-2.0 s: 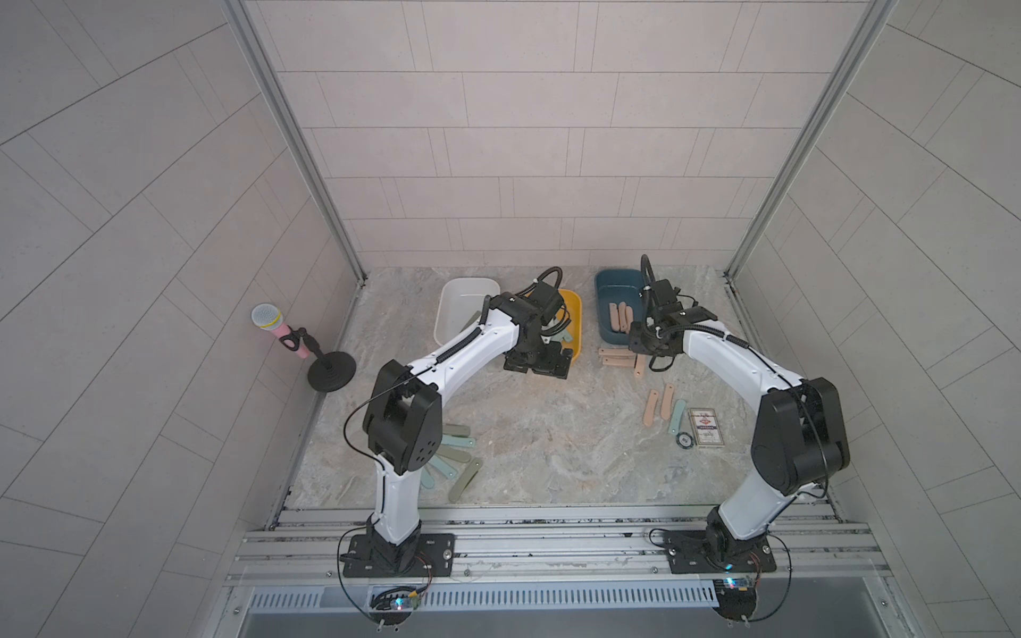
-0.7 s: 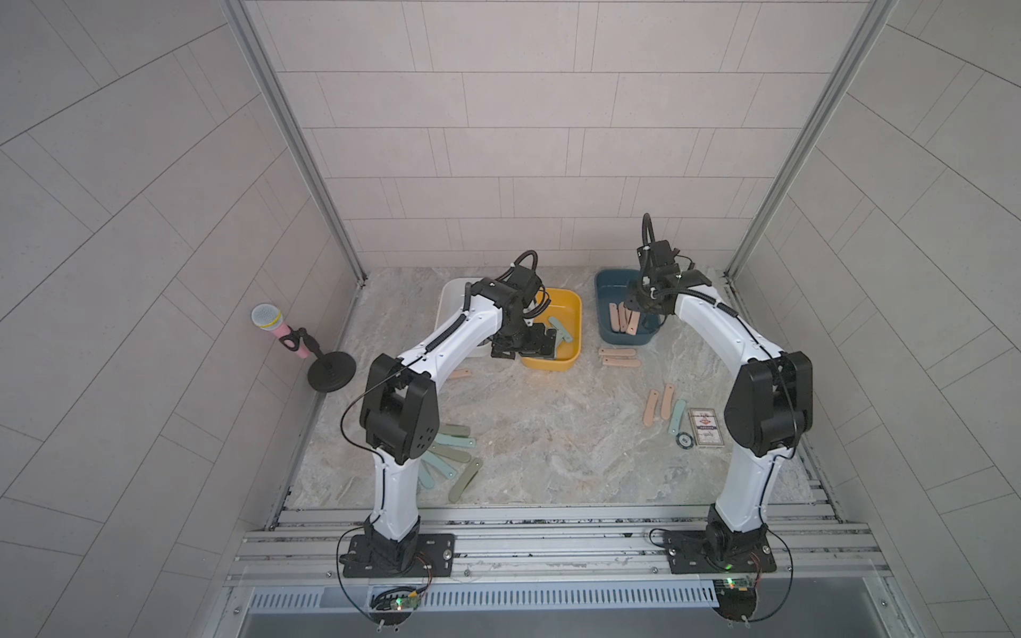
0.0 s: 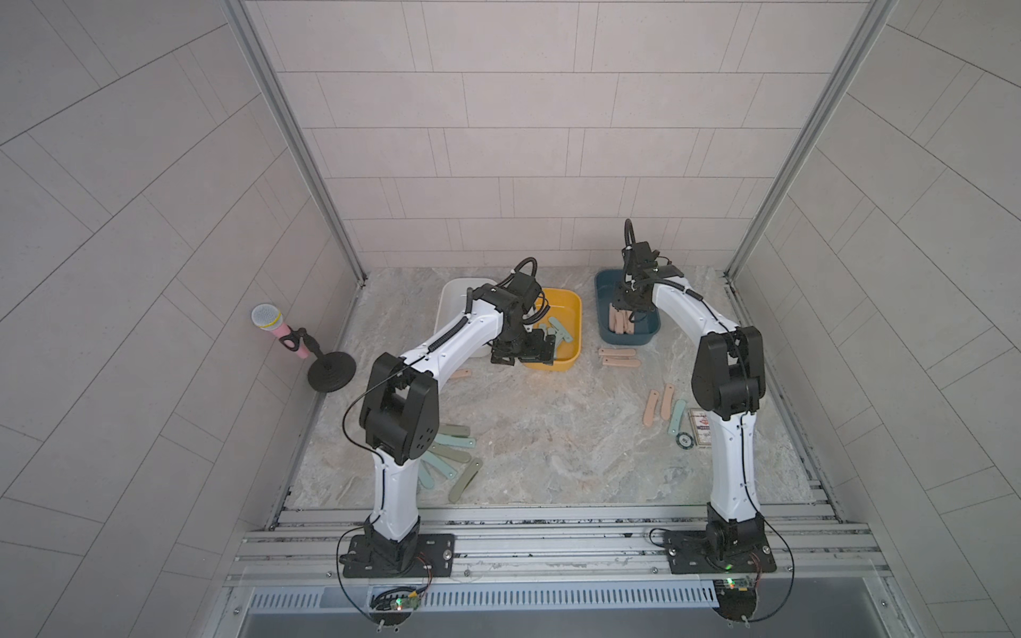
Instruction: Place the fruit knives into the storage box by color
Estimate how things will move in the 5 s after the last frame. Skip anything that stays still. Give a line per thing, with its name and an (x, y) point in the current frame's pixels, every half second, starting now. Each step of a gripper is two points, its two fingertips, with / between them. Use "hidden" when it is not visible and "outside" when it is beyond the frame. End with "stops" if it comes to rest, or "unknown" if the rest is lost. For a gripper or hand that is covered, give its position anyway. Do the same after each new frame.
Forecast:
pink fruit knife: (649, 408) (649, 408) hidden hidden hidden hidden hidden hidden hidden (611, 317) (609, 316)
left gripper: (493, 360)/(550, 362) (487, 381)/(547, 384) (487, 403)/(546, 408) (487, 407)/(546, 412) (487, 402)/(546, 408) (487, 395)/(548, 401) (488, 390)/(549, 397) (488, 389)/(550, 396) (487, 380)/(549, 383) (499, 360)/(558, 360) (494, 367)/(554, 367)
right gripper: (622, 311)/(636, 313) (648, 352)/(664, 355) (644, 408)/(663, 411) (639, 415)/(658, 419) (640, 416)/(655, 419) (644, 420)/(656, 423) (646, 423)/(657, 426) (643, 423)/(654, 426) (643, 400)/(654, 404) (619, 333)/(633, 336) (623, 349)/(639, 351)

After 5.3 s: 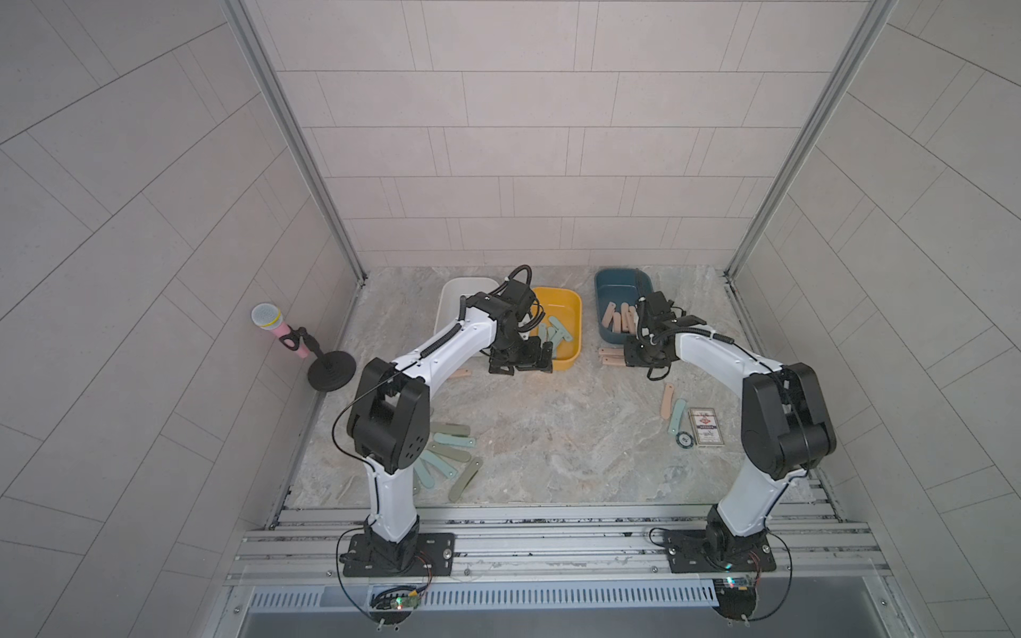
pink fruit knife: (619, 362) (619, 362) (619, 362) hidden (615, 384) (611, 397) (611, 399) (611, 399) (612, 394) (612, 387) (620, 335)
right gripper: (627, 362)/(643, 364) (618, 361)/(634, 362) (614, 362)/(628, 364) (609, 374)/(622, 374) (604, 387)/(618, 385) (601, 396)/(615, 392) (602, 394)/(614, 391) (603, 388)/(616, 386) (604, 387)/(616, 385) (604, 385)/(616, 383) (615, 331)/(627, 332)

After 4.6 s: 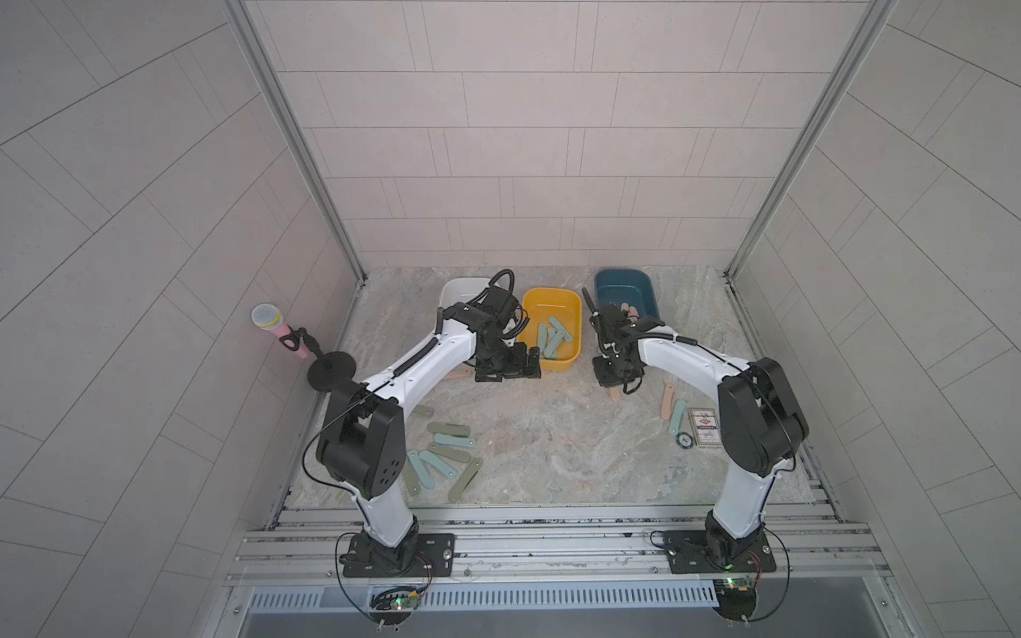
pink fruit knife: (613, 386) (622, 322) stops
pink fruit knife: (667, 402) (667, 402) (667, 402) (667, 402) (667, 402) (667, 402) (667, 402) hidden hidden (631, 321) (630, 321)
left gripper: (477, 380)/(539, 376) (490, 364)/(549, 359) (490, 365)/(550, 360) (482, 405)/(546, 407) (480, 410)/(542, 412) (480, 408)/(542, 411) (480, 406)/(542, 409) (482, 397)/(545, 400) (488, 380)/(551, 381) (493, 372)/(553, 371) (492, 381)/(551, 378)
right gripper: (605, 384)/(616, 383) (617, 317)/(630, 319) (617, 321)/(635, 322) (659, 405)/(676, 407) (654, 406)/(671, 407) (654, 408)/(669, 410) (655, 406)/(666, 408) (654, 392)/(665, 395) (643, 353)/(655, 356) (625, 336)/(640, 338) (620, 355)/(636, 357)

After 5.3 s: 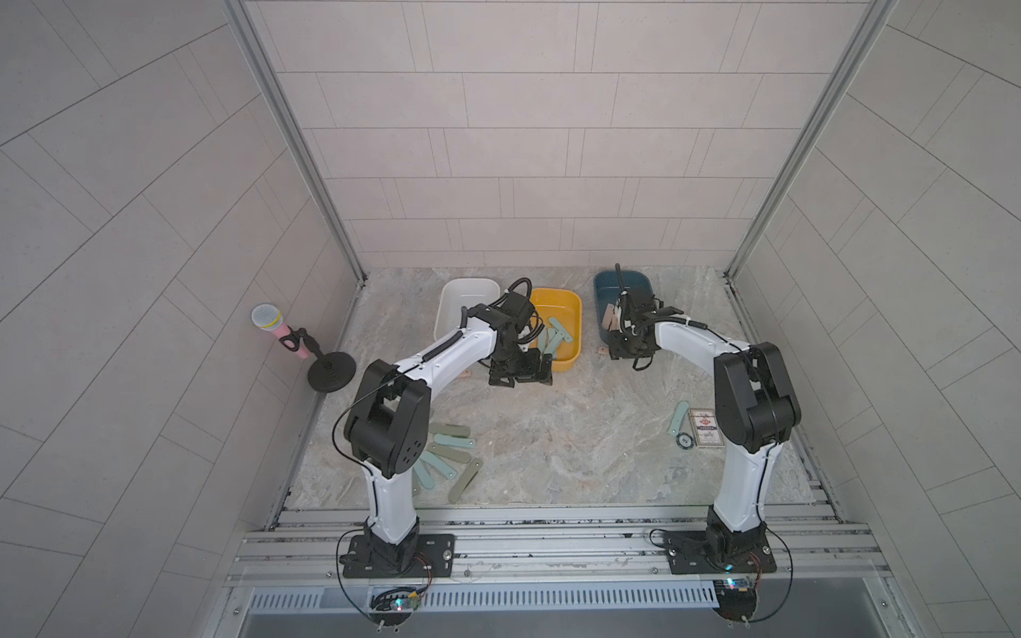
pink fruit knife: (616, 352) (616, 352) hidden hidden hidden hidden (616, 316) (608, 316) stops
left gripper: (490, 384)/(550, 381) (488, 383)/(549, 380) (487, 380)/(547, 378) (480, 384)/(542, 381) (476, 384)/(538, 380) (474, 386)/(536, 381) (498, 380)/(560, 378) (507, 383)/(568, 384) (524, 397)/(582, 410) (541, 410)/(597, 435) (537, 410)/(592, 435)
right gripper: (613, 354)/(629, 356) (605, 348)/(621, 349) (603, 354)/(617, 356) (603, 364)/(615, 364) (602, 358)/(614, 359) (605, 357)/(616, 359) (616, 308)/(627, 309) (622, 317)/(638, 321) (643, 362)/(658, 366) (664, 406)/(679, 410) (658, 418)/(671, 422)

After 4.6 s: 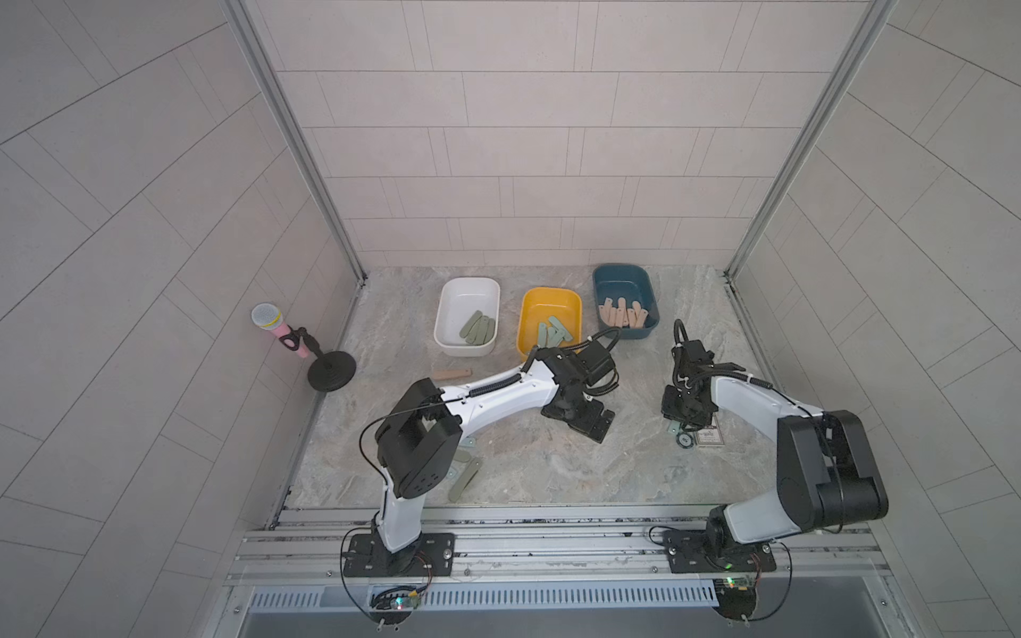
mint green fruit knife: (678, 416) (664, 420) (647, 425) (624, 435) hidden hidden hidden hidden (547, 349) (540, 348) (533, 346)
left gripper: (544, 413)/(600, 440) (535, 410)/(590, 433) (526, 408)/(581, 427) (532, 416)/(587, 432) (600, 430)/(635, 451) (613, 442)/(639, 458) (603, 432)/(628, 445) (576, 399)/(602, 408) (533, 346)/(565, 352) (501, 356)/(545, 358) (469, 365)/(525, 364)
right gripper: (668, 415)/(683, 419) (655, 419)/(669, 423) (640, 423)/(653, 427) (631, 419)/(644, 425) (676, 400)/(686, 411) (679, 401)/(689, 414) (670, 401)/(680, 413) (645, 395)/(656, 405) (613, 376)/(624, 386) (597, 383)/(609, 395) (582, 389)/(594, 404)

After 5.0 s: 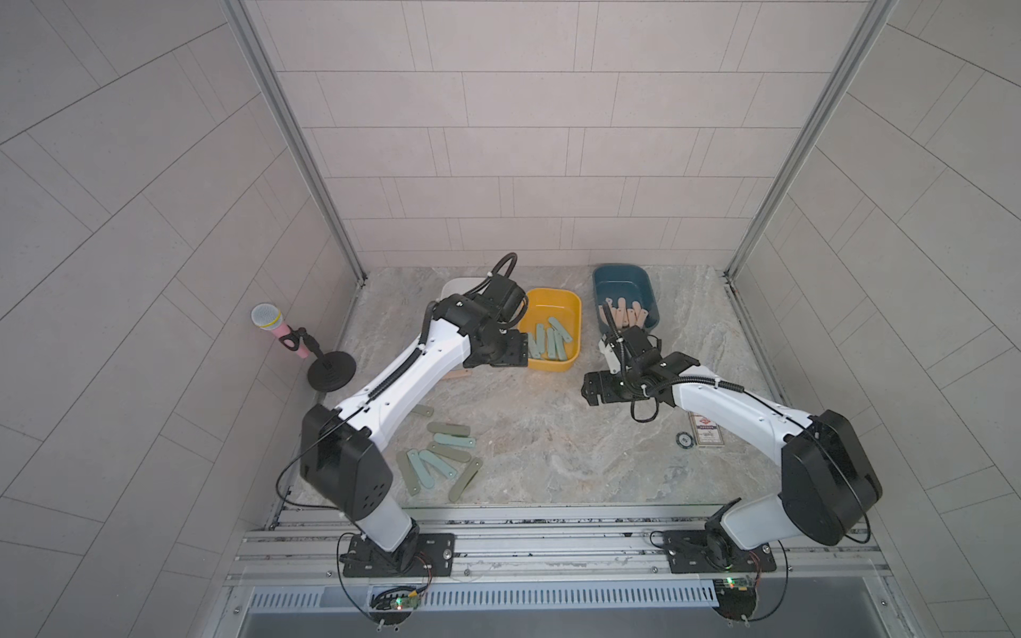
olive green fruit knife: (448, 429) (448, 429) (448, 429) (449, 429) (450, 427) (454, 409) (474, 341) (474, 333) stops
left gripper: (469, 365)/(525, 364) (429, 422)/(477, 412) (426, 434)/(467, 422) (433, 434)/(465, 422) (441, 428)/(461, 421) (445, 410)/(463, 406) (461, 341)/(480, 338) (463, 329)/(495, 327) (412, 349)/(466, 341) (407, 375)/(459, 362) (417, 378)/(462, 367)
right gripper: (582, 389)/(594, 404) (573, 404)/(584, 418) (571, 407)/(582, 421) (570, 407)/(581, 421) (570, 407)/(581, 421) (567, 403)/(579, 418) (557, 384)/(568, 400) (566, 378)/(577, 392) stops

